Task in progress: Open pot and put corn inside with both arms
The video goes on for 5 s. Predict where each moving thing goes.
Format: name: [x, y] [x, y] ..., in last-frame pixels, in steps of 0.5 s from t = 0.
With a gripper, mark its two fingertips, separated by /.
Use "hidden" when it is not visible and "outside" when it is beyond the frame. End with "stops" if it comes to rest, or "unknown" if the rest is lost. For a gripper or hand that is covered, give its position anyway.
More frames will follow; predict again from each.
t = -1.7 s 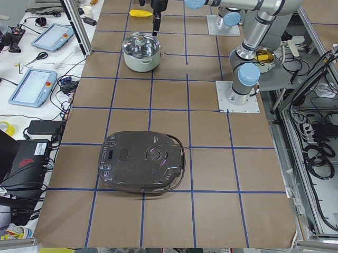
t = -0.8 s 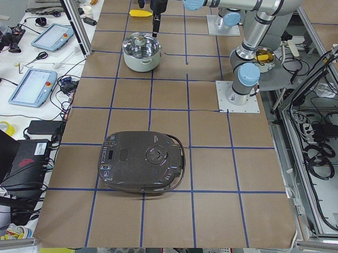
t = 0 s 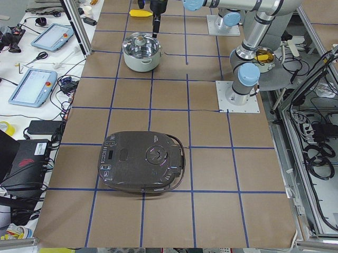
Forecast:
robot's left gripper: [154, 39]/[154, 28] [154, 39]/[154, 28] [154, 38]/[154, 28] [154, 38]/[154, 28] [154, 38]/[154, 28] [155, 39]/[154, 28] [153, 39]/[153, 29] [138, 34]/[139, 23] [129, 38]/[129, 28] [132, 44]/[132, 35] [137, 46]/[137, 37]
robot's right gripper: [161, 1]/outside [160, 1]/outside outside outside outside outside outside outside outside [145, 6]/outside [142, 12]/[145, 6]

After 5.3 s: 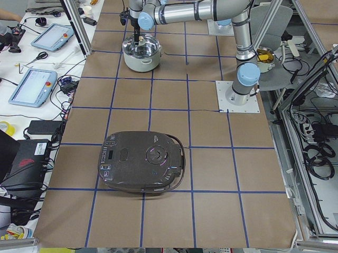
glass pot lid: [141, 44] [141, 44] [141, 44] [140, 43] [138, 50] [134, 61] [132, 73] [136, 86] [139, 99] [141, 105] [142, 107]
yellow corn cob: hidden hidden hidden [136, 5] hidden hidden hidden hidden [143, 41] [142, 45] [140, 52]
robot's left gripper: [137, 46]/[138, 37] [139, 45]/[139, 38] [141, 46]/[142, 40] [141, 44]/[141, 39] [141, 39]/[141, 33] [136, 47]/[136, 41] [133, 73]/[132, 66] [138, 97]/[139, 90] [141, 104]/[141, 97] [142, 106]/[142, 99] [142, 107]/[143, 100]
robot's right gripper: [140, 16]/[144, 10] [140, 19]/[143, 13] [141, 20]/[143, 16] [138, 15]/[139, 12] [133, 15]/[134, 12] [132, 18]/[133, 15] [137, 28]/[138, 25] [145, 40]/[146, 37] [145, 45]/[146, 42] [145, 47]/[147, 39] [140, 32]/[143, 25]

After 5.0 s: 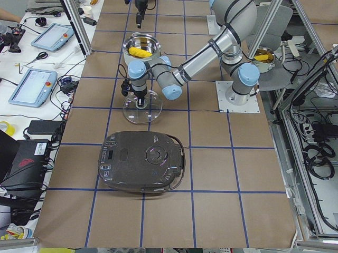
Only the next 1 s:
robot's left gripper: [142, 107]/[143, 100] [141, 108]/[142, 97] [136, 79]/[138, 67]
robot's right gripper: [140, 31]/[143, 23] [141, 9]/[144, 2] outside

